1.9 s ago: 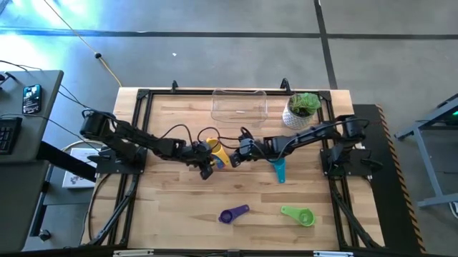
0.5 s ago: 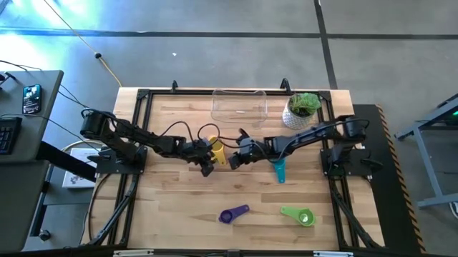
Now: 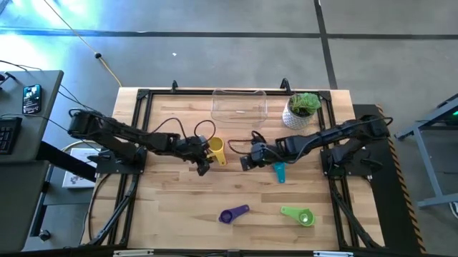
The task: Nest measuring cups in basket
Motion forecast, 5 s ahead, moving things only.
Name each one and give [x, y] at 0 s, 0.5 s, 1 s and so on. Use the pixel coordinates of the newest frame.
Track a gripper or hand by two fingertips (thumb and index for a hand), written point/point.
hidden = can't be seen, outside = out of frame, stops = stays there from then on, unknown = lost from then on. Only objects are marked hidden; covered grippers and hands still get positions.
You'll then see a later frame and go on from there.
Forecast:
green measuring cup: [300, 216] [300, 216] [300, 216] [300, 216] [300, 216] [300, 216] [287, 202] [270, 185] [254, 168] hidden hidden
robot's left gripper: [212, 160]/[213, 162] [208, 152]/[208, 155] [204, 149]/[205, 152] [204, 147]/[204, 149] [203, 144]/[204, 146] [203, 140]/[204, 142] [203, 139]/[204, 142] [203, 139]/[204, 142] [203, 143]/[204, 145] [203, 149]/[204, 151] [203, 149]/[204, 150]
robot's right gripper: [244, 162]/[246, 162] [259, 193]/[261, 193] [282, 224]/[285, 224] [301, 218]/[304, 218] [298, 219]/[301, 218] [299, 222]/[302, 221] [301, 223]/[302, 222] [288, 209]/[288, 208] [263, 180]/[263, 180] [254, 177]/[254, 177] [254, 179]/[254, 178]

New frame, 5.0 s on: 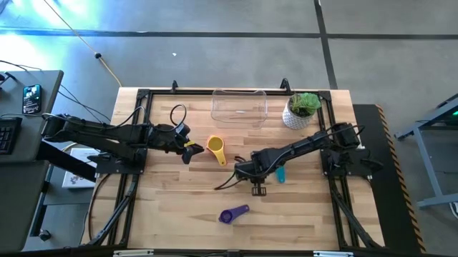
robot's left gripper: [203, 149]/[204, 150] [203, 148]/[204, 150] [203, 148]/[204, 151] [203, 150]/[203, 152] [206, 142]/[206, 145] [214, 140]/[214, 142] [231, 143]/[231, 145] [244, 152]/[245, 154] [250, 160]/[251, 162] stops
robot's right gripper: [254, 179]/[254, 178] [254, 180]/[254, 177] [249, 173]/[251, 170] [247, 159]/[250, 156] [252, 157]/[255, 154] [256, 139]/[260, 136] [267, 116]/[270, 114] [268, 112]/[271, 109] stops

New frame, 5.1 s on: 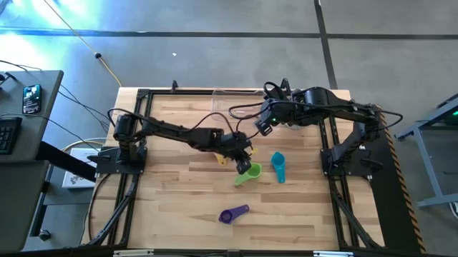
green measuring cup: [249, 173] [249, 173] [249, 173] [249, 173] [247, 173] [244, 173] [243, 173] [235, 167] [219, 151] [201, 144] [192, 143]
robot's left gripper: [249, 156]/[250, 159] [247, 161]/[249, 163] [247, 164]/[249, 166] [247, 166]/[249, 169] [247, 167]/[249, 169] [248, 168]/[248, 168] [247, 168]/[247, 168] [240, 162]/[240, 162] [222, 145]/[222, 145] [204, 134]/[204, 134] [194, 136]/[194, 137]
robot's right gripper: [268, 112]/[271, 109] [268, 112]/[271, 109] [268, 112]/[271, 109] [268, 112]/[271, 109] [268, 112]/[271, 109] [268, 112]/[271, 109] [268, 110]/[271, 107] [269, 107]/[272, 104] [270, 101]/[273, 98] [274, 91]/[277, 89] [277, 88]/[281, 86]

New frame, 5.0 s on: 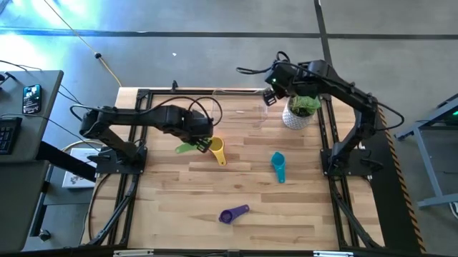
green measuring cup: [192, 143] [201, 143] [208, 144] [212, 147] [213, 148] stops
hand on the left: outside outside [400, 182]/[395, 188] [393, 112]/[388, 117] [362, 80]/[359, 86] [353, 16]/[348, 19] [316, 7]/[311, 11] outside outside outside outside
robot's left gripper: [194, 136]/[194, 137] [206, 137]/[206, 137] [205, 136]/[205, 136] [213, 140]/[213, 140] [209, 143]/[209, 143] [209, 144]/[210, 144] [209, 145]/[210, 144] [210, 143]/[211, 143] [209, 144]/[211, 143] [207, 152]/[210, 151] [203, 155]/[206, 155]
robot's right gripper: [277, 88]/[281, 86] [282, 83]/[285, 80] [278, 81]/[281, 78] stops

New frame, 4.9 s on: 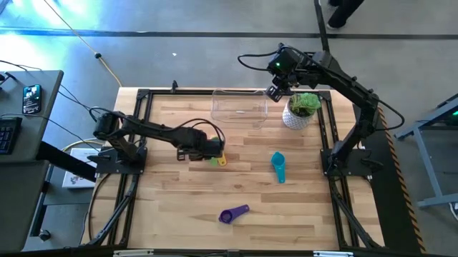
teal measuring cup: [279, 166] [279, 166] [279, 166] [279, 166] [279, 166] [279, 166] [279, 166] [279, 166] [279, 166] [277, 165] [256, 155]
robot's left gripper: [202, 156]/[205, 156] [210, 159]/[213, 159] [214, 160]/[217, 160] [205, 155]/[208, 156] [197, 143]/[199, 145] [185, 139]/[187, 142] [185, 138]/[186, 141] [184, 133]/[186, 136] stops
robot's right gripper: [276, 80]/[279, 77] [277, 80]/[279, 77] [277, 80]/[279, 77] [275, 99]/[277, 96] [268, 115]/[271, 114] [270, 151]/[274, 150] [270, 165]/[274, 163] [272, 167]/[278, 163] [271, 166]/[276, 162] [272, 164]/[272, 163] [251, 153]/[251, 153]

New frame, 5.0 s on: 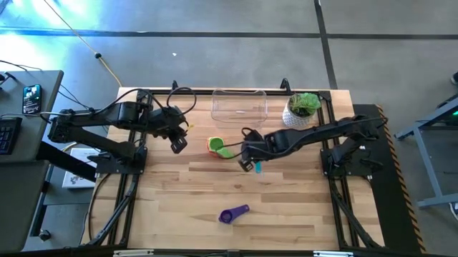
teal measuring cup: [256, 155] [240, 131] [233, 112] [224, 110] [219, 128] [219, 142] [220, 147] stops
robot's right gripper: [251, 153]/[251, 153] [237, 131]/[237, 131] [227, 112]/[227, 112] [220, 112]/[220, 112] [214, 131]/[214, 131] [217, 145]/[217, 145] [219, 147]/[219, 147] [218, 147]/[218, 145] [225, 143]/[226, 142] [233, 147]/[234, 145] [230, 151]/[231, 149]

